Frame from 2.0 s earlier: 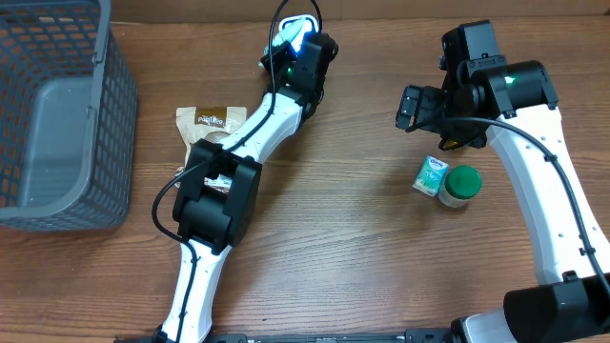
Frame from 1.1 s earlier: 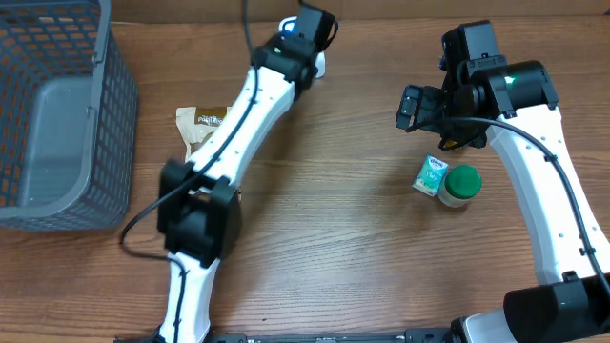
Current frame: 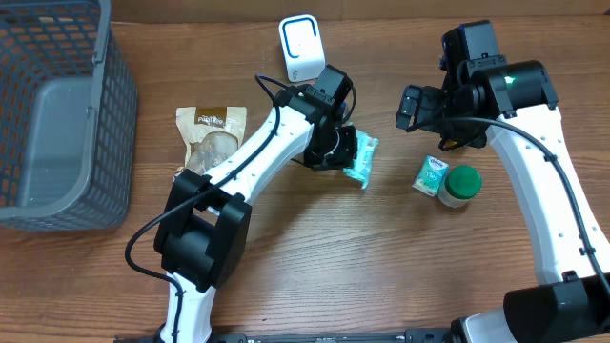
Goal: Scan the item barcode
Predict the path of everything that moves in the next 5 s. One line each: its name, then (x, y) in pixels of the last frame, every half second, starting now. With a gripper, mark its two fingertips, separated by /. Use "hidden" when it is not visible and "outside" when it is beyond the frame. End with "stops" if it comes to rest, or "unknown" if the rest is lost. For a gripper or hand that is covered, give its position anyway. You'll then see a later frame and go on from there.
teal snack packet: (358, 158) (400, 171) (390, 180) stops
beige and brown snack pouch: (211, 153) (211, 153) (211, 153) (211, 153) (211, 153) (211, 153) (211, 153) (211, 153) (213, 155) (229, 163) (263, 173)
robot's left gripper: (347, 164)/(349, 164) (386, 178)/(390, 177) (385, 179)/(399, 177) (370, 173)/(383, 171) (364, 162)/(364, 162) (366, 181)/(367, 181) (348, 175)/(349, 175) (220, 126)/(232, 122) (183, 151)/(195, 147) (210, 177)/(210, 177) (252, 192)/(252, 192)

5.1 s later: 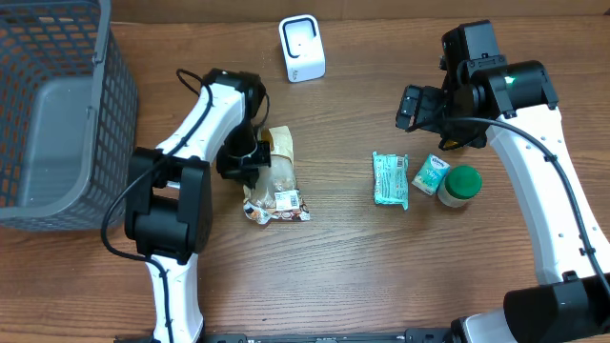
robot's left gripper: (252, 188)/(252, 188) (248, 165)/(267, 162) (247, 164)/(270, 158) (244, 177)/(267, 170) (245, 174)/(262, 168) (225, 162)/(267, 151) (230, 172)/(265, 162) (234, 171)/(265, 163) (242, 170)/(270, 163) (249, 171)/(259, 168) (257, 149)/(257, 149)

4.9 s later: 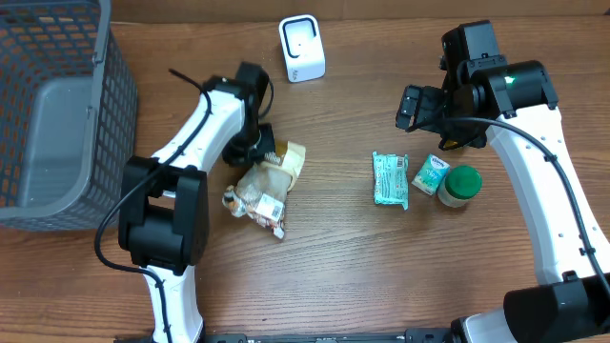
beige and brown snack pouch: (267, 185) (275, 171) (279, 172) (284, 183) (284, 183) (284, 183) (284, 185) (283, 184) (290, 176) (302, 162) (311, 152)
robot's left gripper: (255, 160)/(256, 160) (267, 146)/(267, 146) (271, 147)/(271, 147) (254, 163)/(287, 154) (263, 165)/(298, 163) (260, 172)/(294, 172) (264, 177)/(289, 176) (275, 177)/(282, 177) (288, 152)/(294, 152) (305, 138)/(309, 137) (309, 140)/(312, 139)

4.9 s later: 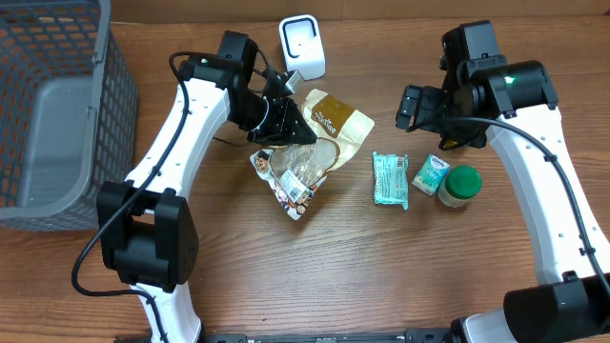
beige and brown snack pouch: (312, 151) (311, 156) (311, 172) (319, 166) (320, 108) hidden (307, 1) (310, 3) (314, 6) (317, 9) (321, 24)
robot's left gripper: (308, 140)/(312, 139) (308, 146)/(311, 145) (309, 161)/(313, 160) (315, 169)/(319, 169) (303, 47)/(308, 47) outside outside outside outside outside outside

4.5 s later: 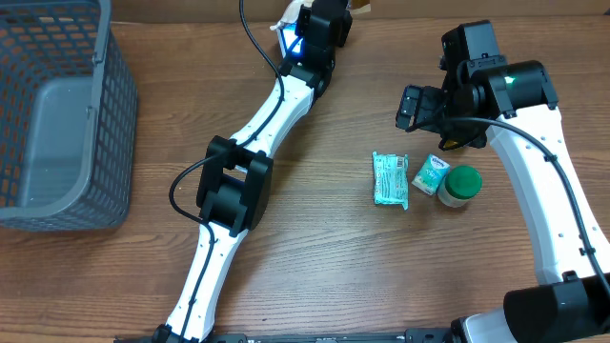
beige and brown snack pouch: (317, 9) (321, 24) (325, 40) (326, 104) (324, 164) (329, 188) (332, 194) stops
robot's left gripper: outside outside outside (323, 109)/(324, 109) (322, 161)/(322, 161) (314, 179)/(353, 162) (312, 168)/(351, 147) (240, 151)/(280, 134) (227, 140)/(268, 126) stops

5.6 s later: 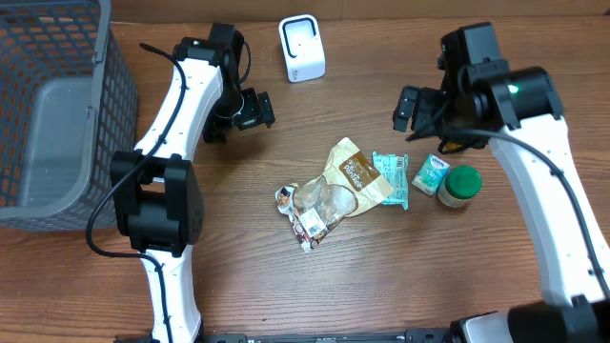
robot's right gripper: (398, 118)/(449, 130) (422, 117)/(478, 130) (463, 146)/(523, 155) (504, 197)/(565, 197) (501, 230)/(562, 232) (495, 262)/(557, 266) (492, 266)/(553, 267) (498, 262)/(559, 267) (474, 225)/(531, 227) (441, 199)/(488, 197) (449, 191)/(496, 176)

